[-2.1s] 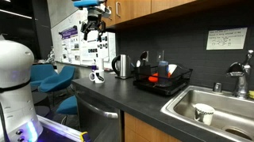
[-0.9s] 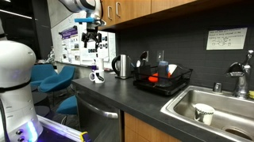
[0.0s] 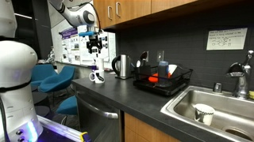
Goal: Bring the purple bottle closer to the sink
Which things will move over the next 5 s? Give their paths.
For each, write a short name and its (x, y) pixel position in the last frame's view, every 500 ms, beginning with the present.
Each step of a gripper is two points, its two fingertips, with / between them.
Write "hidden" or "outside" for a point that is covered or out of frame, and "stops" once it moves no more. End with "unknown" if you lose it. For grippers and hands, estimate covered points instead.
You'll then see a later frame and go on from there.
purple pump bottle: (94, 69) (94, 69) (94, 69) (94, 69) (94, 69) (94, 69) (94, 69) (94, 69) (93, 68) (88, 65) (85, 62)
gripper: (99, 54)/(92, 54) (98, 53)/(92, 53) (94, 52)/(90, 52) (92, 54)/(91, 53) (90, 56)/(92, 55) (90, 58)/(93, 58) (93, 59)/(95, 59) (94, 61)/(95, 60) (94, 59)/(94, 59) (90, 57)/(90, 56) (87, 52)/(86, 52)

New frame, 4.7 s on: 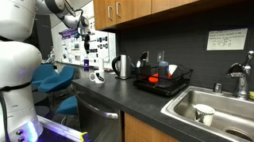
purple pump bottle: (86, 64) (85, 61) (83, 59) (83, 58) (83, 58) (83, 58) (83, 58) (83, 58) (82, 59) (84, 59) (89, 59)
gripper: (88, 54)/(88, 54) (86, 51)/(86, 51) (84, 46)/(83, 46) (84, 47)/(83, 47) (84, 47)/(83, 47) (84, 47)/(83, 47) (84, 47)/(83, 47) (84, 47)/(83, 47) (84, 47)/(83, 47) (85, 47)/(84, 47) (89, 47)/(89, 47)

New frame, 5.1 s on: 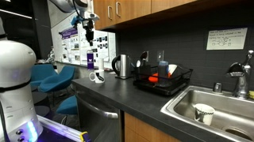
purple pump bottle: (90, 60) (97, 61) (104, 62) (107, 62) (113, 64) (121, 66) (130, 69) (138, 72) (146, 76) (155, 79) (159, 81)
gripper: (91, 47)/(90, 47) (98, 48)/(98, 48) (105, 48)/(105, 48) (108, 48)/(108, 48) (114, 48)/(114, 48) (120, 50)/(120, 50) (130, 52)/(130, 52) (141, 53)/(141, 53) (150, 57)/(150, 57) (157, 60)/(157, 60) (163, 63)/(163, 63)

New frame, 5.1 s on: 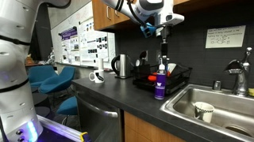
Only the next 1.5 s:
gripper: (164, 64)/(164, 64) (167, 61)/(166, 62) (169, 54)/(168, 54) (159, 43)/(156, 44)

